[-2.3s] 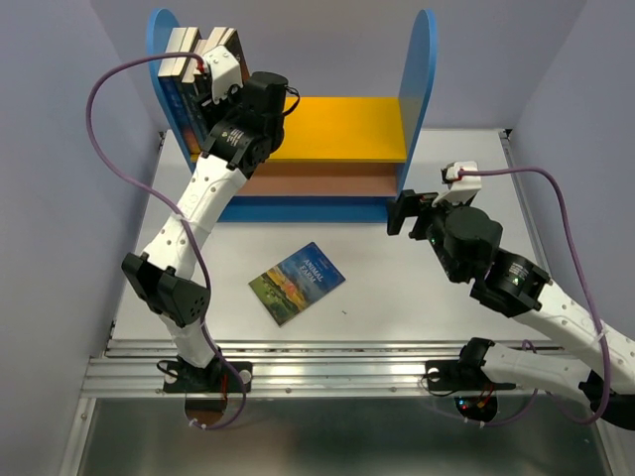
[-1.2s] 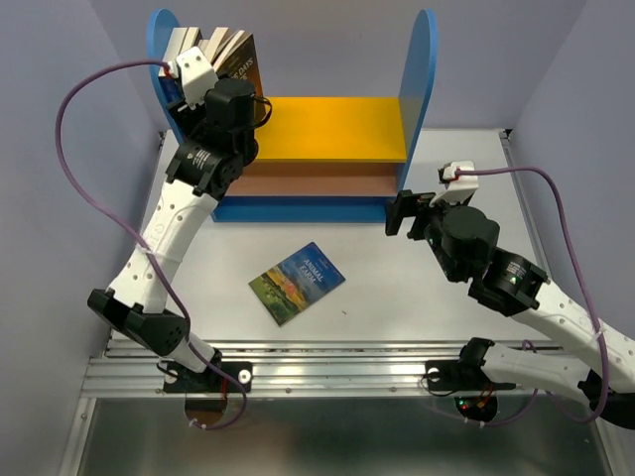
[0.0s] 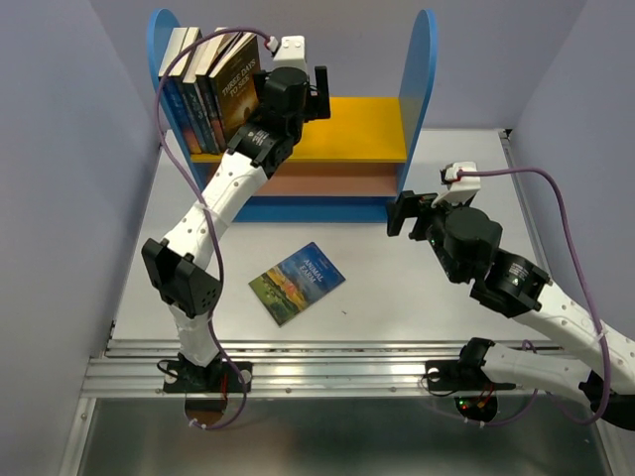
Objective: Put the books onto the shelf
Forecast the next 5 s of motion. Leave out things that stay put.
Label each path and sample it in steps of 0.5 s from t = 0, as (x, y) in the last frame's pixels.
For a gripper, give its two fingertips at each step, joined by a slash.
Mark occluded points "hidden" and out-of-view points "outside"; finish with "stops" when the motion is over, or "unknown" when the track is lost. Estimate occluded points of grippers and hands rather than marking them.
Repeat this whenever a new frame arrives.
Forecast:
robot's left gripper: (281, 97)/(319, 95) (248, 88)/(284, 82) (238, 90)/(274, 81) (241, 79)/(278, 70) (254, 75)/(292, 69) (259, 70)/(297, 65) (264, 69)/(304, 66) (242, 73)/(281, 67) (246, 75)/(284, 70) (251, 71)/(289, 68) (258, 72)/(296, 70)

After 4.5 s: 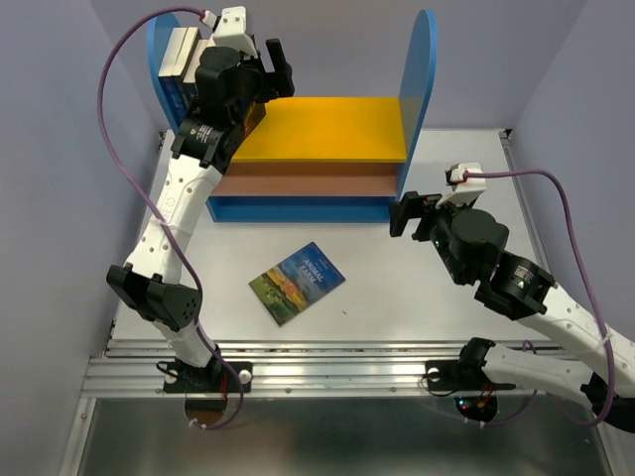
Animal Farm book: (297, 284) (297, 284) (297, 284) (297, 284) (297, 284) (297, 284) (306, 289) (317, 292) (322, 287) (323, 283) (327, 274)
robot's left gripper: (251, 71)/(289, 68) (258, 72)/(296, 70) (279, 80)/(317, 84) (282, 188)/(311, 200) (271, 263)/(300, 258) (265, 262)/(292, 253) (277, 268)/(300, 262) (290, 278)/(301, 276) (297, 287)/(305, 286) (297, 287)/(304, 285) (295, 281)/(322, 275)
robot's right gripper: (391, 200)/(432, 195) (390, 202)/(431, 197) (390, 202)/(431, 197) (385, 214)/(425, 208) (366, 255)/(400, 249) (335, 283)/(365, 283) (323, 282)/(348, 295) (324, 274)/(347, 286) (326, 261)/(342, 269) (332, 264)/(338, 266) (337, 257)/(337, 257)

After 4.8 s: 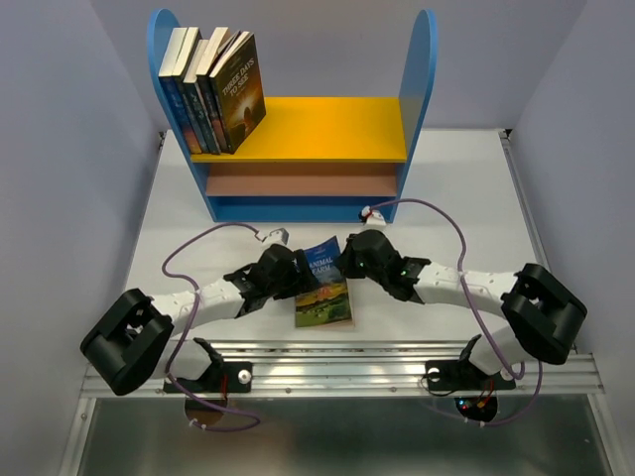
Animal Farm book: (322, 283) (334, 262) (343, 246) (347, 246) (329, 196) (311, 147) (293, 97) (263, 91) (244, 91) stops
robot's left gripper: (295, 287)/(316, 282) (297, 262)/(322, 259) (307, 243)/(328, 251) (325, 244)/(329, 247) (329, 240)/(329, 240) (293, 150)/(295, 151) (285, 115)/(288, 116) (253, 102)/(256, 102) (233, 103)/(236, 103) (227, 106)/(230, 106) (224, 112)/(237, 109)
robot's right gripper: (334, 263)/(334, 263) (353, 235)/(353, 235) (362, 223)/(362, 223) (362, 223)/(362, 223) (355, 214)/(385, 207) (397, 199)/(433, 204) (403, 198)/(440, 204) stops

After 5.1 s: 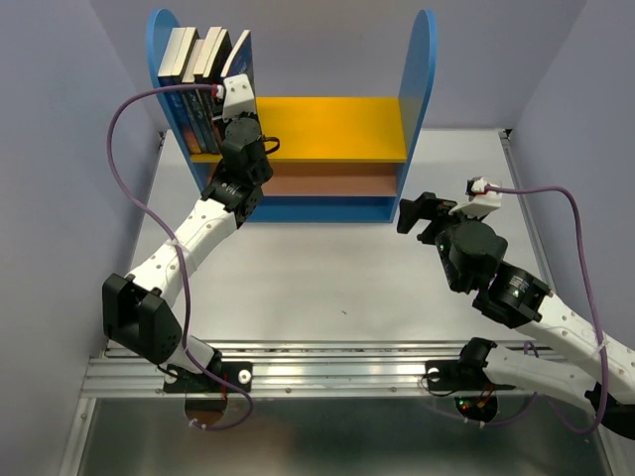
robot's left gripper: (224, 115)/(237, 111) (220, 117)/(236, 111) (205, 112)/(222, 102) (209, 120)/(226, 110) (209, 115)/(229, 104) (210, 116)/(231, 106) (209, 116)/(225, 106) (212, 114)/(225, 106) (213, 112)/(224, 104) (210, 115)/(225, 104) (205, 120)/(227, 105)

